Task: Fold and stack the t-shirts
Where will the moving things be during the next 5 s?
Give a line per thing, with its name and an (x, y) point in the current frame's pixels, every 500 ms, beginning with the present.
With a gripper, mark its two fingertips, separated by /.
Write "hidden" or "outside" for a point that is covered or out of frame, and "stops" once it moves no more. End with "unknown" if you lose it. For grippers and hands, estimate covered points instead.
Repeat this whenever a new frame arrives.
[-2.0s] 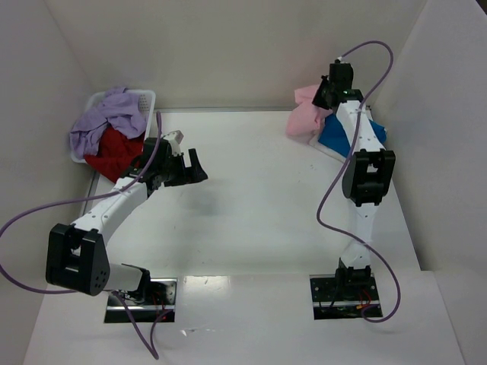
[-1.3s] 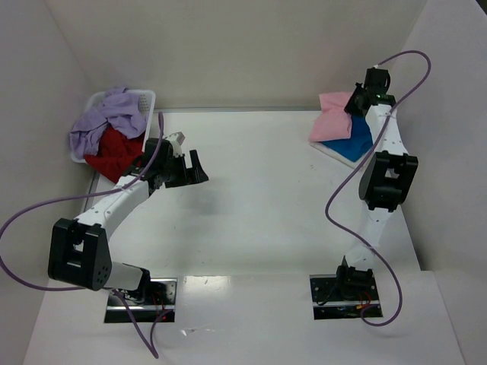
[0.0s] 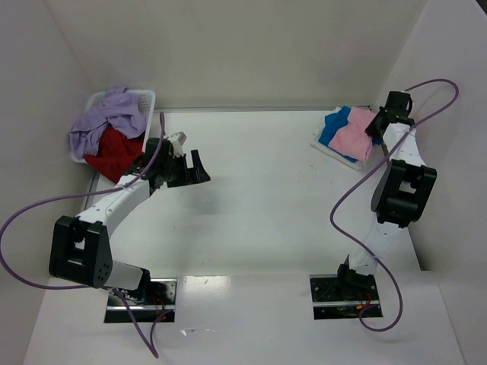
pink t-shirt: (355, 135) (360, 138) (362, 140) (365, 139) (365, 139) (365, 138) (365, 138) (367, 135) (366, 126) (358, 126) (352, 128)
robot's left gripper: (189, 181)/(209, 178) (225, 148)/(241, 151) (279, 130)/(290, 139) (290, 124)/(302, 135) (255, 106)/(274, 117) (240, 96)/(262, 108) (232, 89)/(255, 102) (231, 91)/(254, 103) (232, 93)/(255, 105) (231, 96)/(253, 108) (226, 97)/(249, 109)
robot's right gripper: (371, 135)/(371, 135) (365, 140)/(381, 152) (366, 114)/(387, 128) (329, 124)/(350, 133) (334, 128)/(355, 136) (342, 123)/(361, 130) (348, 137)/(358, 140) (357, 130)/(357, 130) (356, 108)/(356, 108) (337, 121)/(338, 121) (321, 110)/(343, 114)

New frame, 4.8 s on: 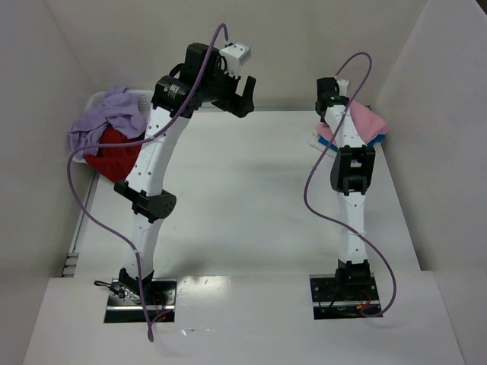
robot's left gripper: (231, 96)/(253, 108) (220, 96)/(245, 107) (173, 129)/(201, 137) (183, 140)/(208, 147) (188, 142)/(212, 147) (191, 145)/(215, 149) (189, 144)/(213, 149) (190, 144)/(214, 150) (191, 153)/(214, 158) (192, 155)/(215, 159) (194, 159)/(217, 163)
robot's right gripper: (332, 122)/(341, 123) (322, 98)/(346, 104) (340, 116)/(366, 128) (358, 123)/(358, 123) (346, 136)/(346, 136) (357, 145)/(357, 145) (362, 145)/(362, 145) (355, 89)/(355, 89) (341, 114)/(341, 114) (348, 106)/(348, 106) (350, 115)/(350, 115)

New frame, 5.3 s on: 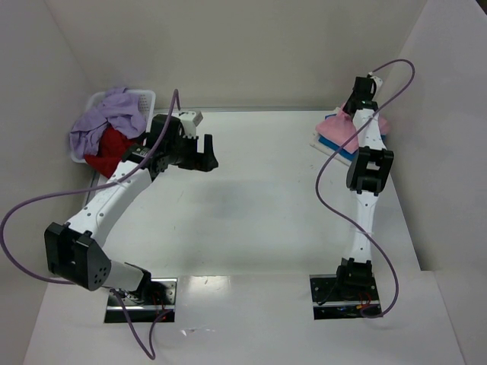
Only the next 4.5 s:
robot's left gripper: (195, 160)/(217, 164) (196, 163)/(218, 166) (198, 163)/(220, 166) (197, 156)/(219, 161) (196, 158)/(217, 163) (197, 161)/(219, 165) (196, 157)/(217, 163) (186, 160)/(208, 167) (178, 172)/(201, 178) (176, 176)/(200, 181)
robot's right gripper: (351, 111)/(351, 111) (349, 114)/(349, 114) (349, 112)/(349, 112) (371, 96)/(371, 96) (370, 135)/(370, 135) (386, 144)/(386, 144) (358, 103)/(364, 106) (338, 116)/(361, 129) (332, 140)/(354, 153) (330, 144)/(352, 157)

